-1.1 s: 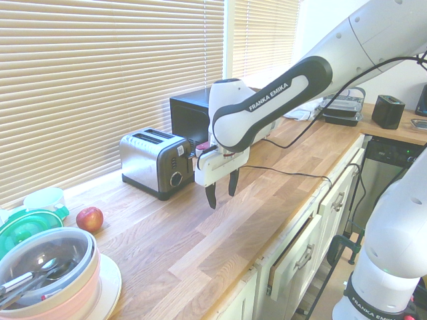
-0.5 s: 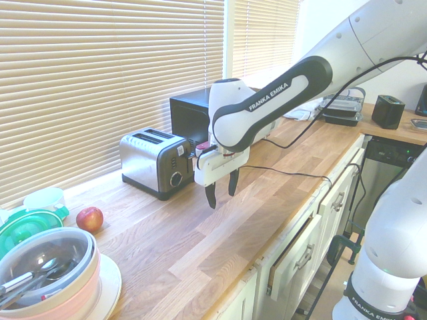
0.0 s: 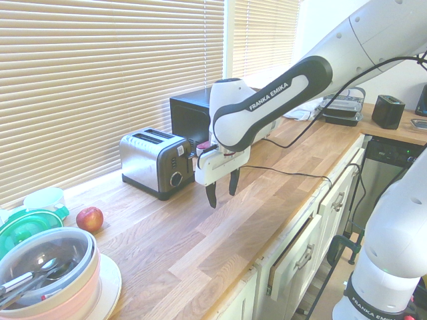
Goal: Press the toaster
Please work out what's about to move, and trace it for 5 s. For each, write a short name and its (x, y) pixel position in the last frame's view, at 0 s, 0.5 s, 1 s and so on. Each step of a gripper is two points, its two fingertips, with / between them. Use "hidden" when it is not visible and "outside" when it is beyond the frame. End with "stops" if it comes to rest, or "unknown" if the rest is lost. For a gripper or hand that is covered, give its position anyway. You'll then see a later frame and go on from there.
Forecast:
robot gripper: (214, 207)/(233, 195) (202, 179)/(222, 168) (191, 164)/(211, 153) (181, 154)/(202, 144) (177, 149)/(199, 140) (177, 147)/(195, 140) (181, 148)/(192, 143) (185, 149)/(189, 147) (186, 154)/(189, 152) stops

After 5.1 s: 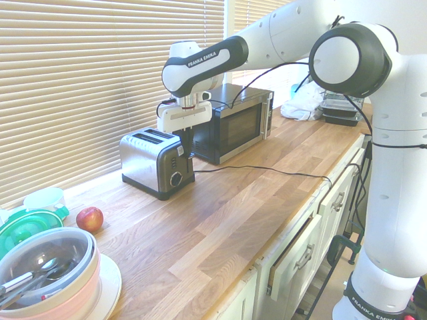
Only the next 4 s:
toaster lever: (191, 155) (190, 166) stops
robot gripper: (187, 156)/(189, 154) (189, 167)/(192, 165) (188, 169)/(192, 167) (188, 170)/(191, 168) (188, 171)/(191, 169) (188, 171)/(191, 169) (188, 173)/(191, 171) (198, 175)/(208, 171) (207, 177)/(224, 171)

